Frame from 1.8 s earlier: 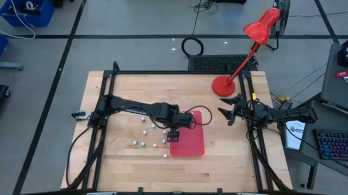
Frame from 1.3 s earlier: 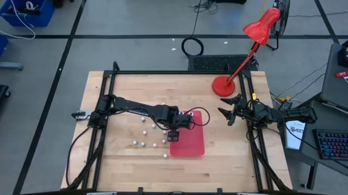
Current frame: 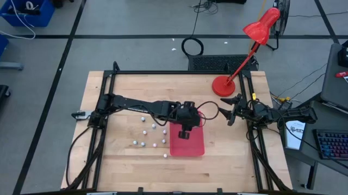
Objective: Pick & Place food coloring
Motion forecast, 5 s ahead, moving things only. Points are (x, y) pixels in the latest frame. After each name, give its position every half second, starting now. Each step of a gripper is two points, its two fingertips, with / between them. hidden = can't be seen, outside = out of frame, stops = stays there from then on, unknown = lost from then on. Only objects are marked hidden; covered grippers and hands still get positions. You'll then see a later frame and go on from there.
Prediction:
robot's left gripper: (196, 119)/(196, 124) (197, 119)/(196, 124) (201, 118)/(200, 125) (199, 113)/(198, 122) (170, 99)/(171, 107) (161, 93)/(164, 98) (162, 100)/(164, 105) (163, 102)/(166, 106) (162, 102)/(165, 107) (163, 102)/(165, 105) (163, 102)/(164, 104)

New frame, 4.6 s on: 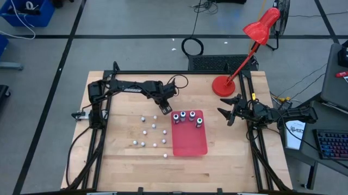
dark food coloring bottle with label: (176, 119) (176, 119) (176, 119) hidden hidden hidden hidden (174, 129) stops
robot's left gripper: (163, 102)/(165, 105) (163, 102)/(164, 104) (171, 108)/(171, 110) (186, 123)/(186, 125) (185, 120)/(185, 122) (183, 123)/(184, 125) (180, 123)/(180, 125) (180, 120)/(180, 122) (180, 119)/(181, 122) (181, 119)/(182, 123) (177, 113)/(179, 119)

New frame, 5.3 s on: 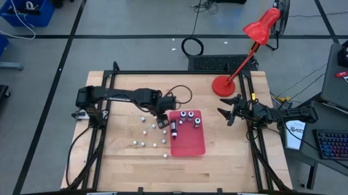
dark food coloring bottle with label: (174, 129) (174, 129) (174, 129) (174, 129) (174, 129) (174, 129) (175, 129) (177, 128) (180, 128) stops
robot's left gripper: (162, 111)/(164, 117) (165, 123)/(167, 130) (158, 118)/(160, 125) (152, 112)/(157, 117) (152, 114)/(156, 119) (153, 114)/(158, 119) (160, 113)/(164, 118) (174, 110)/(178, 115) (172, 117)/(175, 122) (146, 108)/(151, 113) (153, 114)/(157, 119)
robot's right gripper: (217, 108)/(220, 100) (217, 108)/(220, 100) (217, 108)/(220, 100) (217, 108)/(220, 100) (217, 108)/(220, 100) (217, 108)/(220, 100) (220, 104)/(222, 97) (221, 102)/(223, 95) (220, 104)/(223, 96) (222, 97)/(227, 90) (222, 97)/(227, 90)

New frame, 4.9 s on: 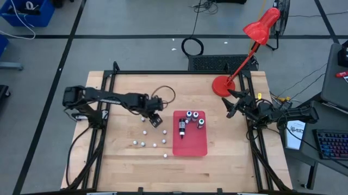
robot's left gripper: (153, 113)/(157, 118) (152, 114)/(156, 120) (154, 115)/(157, 120) (157, 116)/(158, 117) (173, 109)/(173, 111) (176, 119)/(176, 121) (177, 122)/(177, 124) (176, 118)/(176, 126) (168, 115)/(169, 123) (165, 127)/(165, 134) (165, 130)/(165, 137)

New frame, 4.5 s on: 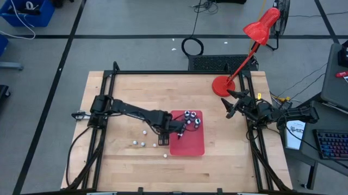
robot's left gripper: (164, 126)/(165, 133) (165, 130)/(165, 137) (165, 128)/(165, 135) (163, 130)/(163, 132) (169, 123)/(169, 125) (183, 128)/(183, 131) (191, 130)/(190, 132) (187, 134)/(187, 136) (188, 133)/(188, 138) (186, 127)/(184, 135) (159, 121)/(159, 129)

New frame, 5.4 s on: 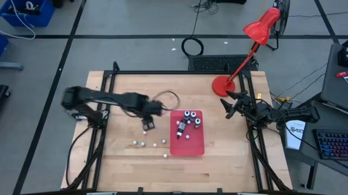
robot's left gripper: (148, 112)/(150, 118) (141, 115)/(144, 119) (144, 116)/(147, 120) (143, 118)/(145, 123) (138, 119)/(141, 124) (139, 120)/(141, 123) (149, 117)/(149, 120) (168, 117)/(168, 120) (173, 128)/(173, 130) (173, 129)/(173, 132) (168, 122)/(169, 131)

